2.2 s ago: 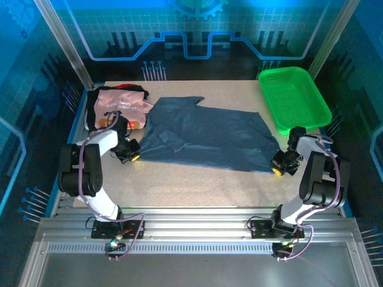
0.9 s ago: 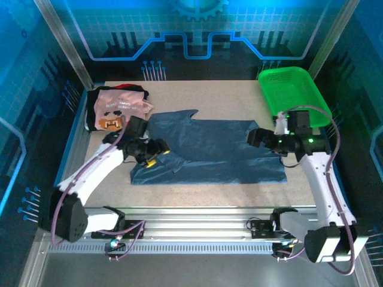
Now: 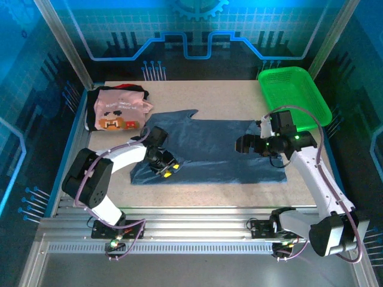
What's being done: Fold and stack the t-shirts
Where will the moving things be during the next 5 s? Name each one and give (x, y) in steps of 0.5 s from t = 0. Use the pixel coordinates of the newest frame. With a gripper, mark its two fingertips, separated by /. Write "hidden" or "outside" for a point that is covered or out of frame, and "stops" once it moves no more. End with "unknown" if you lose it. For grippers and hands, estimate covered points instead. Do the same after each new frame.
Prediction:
robot's left gripper: (170, 173)/(176, 168) (173, 172)/(176, 169) (175, 169)/(175, 169) (183, 150)/(183, 150) (180, 144)/(190, 142) (165, 140)/(175, 136) (164, 160)/(164, 159) (163, 145)/(163, 145) (153, 134)/(164, 126) (153, 162)/(161, 156) (155, 171)/(162, 165)
robot's right gripper: (238, 147)/(257, 150) (240, 147)/(260, 151) (240, 149)/(260, 152) (240, 147)/(259, 151) (237, 149)/(257, 153) (237, 147)/(256, 152) (236, 147)/(255, 152) (236, 149)/(255, 153) (242, 151)/(262, 156) (241, 156)/(257, 162) (246, 170)/(260, 174)

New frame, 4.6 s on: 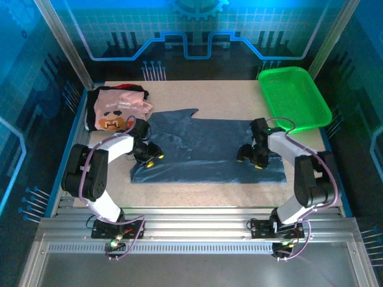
dark blue t-shirt: (206, 149) (209, 156) (209, 157) stops
robot's left gripper: (153, 163)/(161, 158) (156, 173)/(163, 167) (161, 139)/(173, 130) (162, 111)/(175, 105) (157, 111)/(170, 105) (154, 112)/(167, 107) (150, 112)/(163, 106) (153, 114)/(166, 110) (158, 122)/(169, 120) (161, 124)/(162, 124) (165, 123)/(165, 123)
robot's right gripper: (241, 160)/(255, 165) (247, 172)/(262, 176) (247, 141)/(265, 145) (243, 140)/(257, 140) (244, 138)/(255, 137) (250, 137)/(255, 137) (254, 134)/(254, 134) (255, 130)/(255, 130) stops

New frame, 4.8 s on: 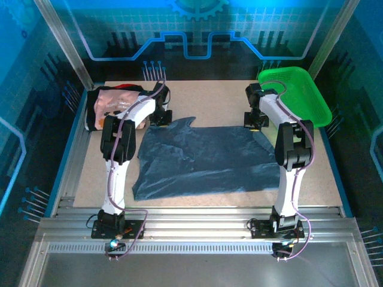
dark blue t-shirt: (208, 160) (208, 160) (208, 160) (208, 160) (208, 160) (211, 166) stops
robot's left gripper: (165, 125)/(165, 125) (160, 128)/(164, 127) (158, 120)/(167, 119) (164, 128)/(168, 127) (165, 129)/(165, 129) (168, 158)/(170, 158) (153, 149)/(170, 144) (154, 155)/(161, 151) (162, 146)/(171, 142) (166, 143)/(175, 141) (177, 143)/(178, 143)
robot's right gripper: (254, 130)/(254, 130) (252, 130)/(253, 130) (250, 129)/(250, 129) (250, 129)/(251, 129) (251, 128)/(251, 128) (254, 133)/(254, 133) (255, 136)/(255, 136) stops

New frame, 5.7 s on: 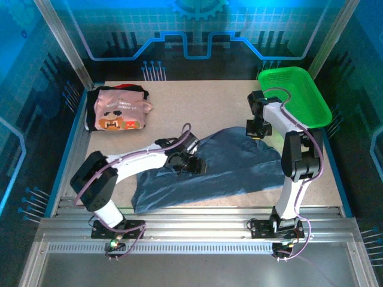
dark blue t-shirt: (211, 170) (211, 170) (211, 170) (211, 170) (211, 170) (211, 168) (210, 165) (208, 162) (208, 161) (208, 163) (209, 170)
robot's left gripper: (188, 168)/(202, 170) (165, 149)/(176, 146) (170, 153)/(179, 150) (173, 149)/(181, 148) (176, 151)/(178, 151) (173, 144)/(173, 144) (156, 127)/(156, 127) (134, 119)/(134, 119) (136, 107)/(137, 107) (141, 108)/(141, 108) (135, 143)/(135, 143)
robot's right gripper: (256, 138)/(256, 138) (256, 138)/(256, 138) (256, 138)/(256, 138) (256, 138)/(256, 138) (257, 139)/(257, 139) (259, 139)/(259, 139) (264, 123)/(264, 123) (266, 120)/(266, 120) (268, 121)/(268, 121) (268, 124)/(268, 124) (271, 134)/(271, 134)

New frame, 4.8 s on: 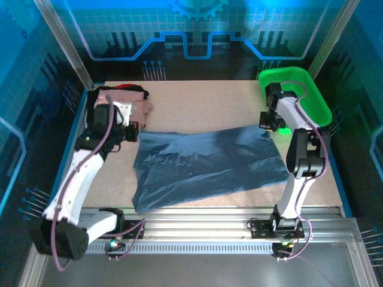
dark blue t-shirt: (209, 167) (210, 175) (210, 176) (210, 176) (210, 176) (210, 176) (210, 176) (212, 171) (212, 169) stops
robot's left gripper: (137, 126)/(137, 126) (137, 157)/(137, 157) (142, 173)/(142, 173) (136, 182)/(147, 179) (138, 165)/(154, 160) (157, 164)/(170, 160) (160, 167)/(171, 163) (159, 168)/(168, 163) (160, 165)/(169, 161) stops
robot's right gripper: (269, 129)/(269, 129) (273, 145)/(273, 145) (274, 155)/(274, 155) (274, 156)/(284, 158) (274, 141)/(288, 147) (265, 159)/(276, 167) (270, 156)/(276, 166) (277, 151)/(277, 151) (279, 149)/(281, 151) (277, 151)/(283, 157) (272, 153)/(276, 162)

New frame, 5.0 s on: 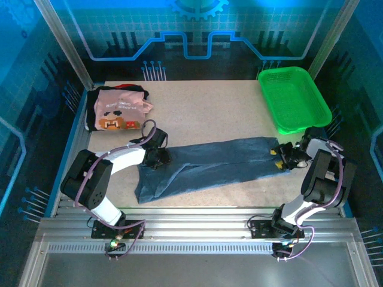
robot's right gripper: (272, 153)/(276, 162) (276, 150)/(278, 159) (275, 151)/(277, 159) (276, 156)/(276, 156) (281, 149)/(281, 149) (277, 135)/(277, 135) (276, 129)/(277, 129) (275, 155)/(276, 155) (276, 145)/(285, 152) (272, 145)/(276, 148) (271, 146)/(276, 149)

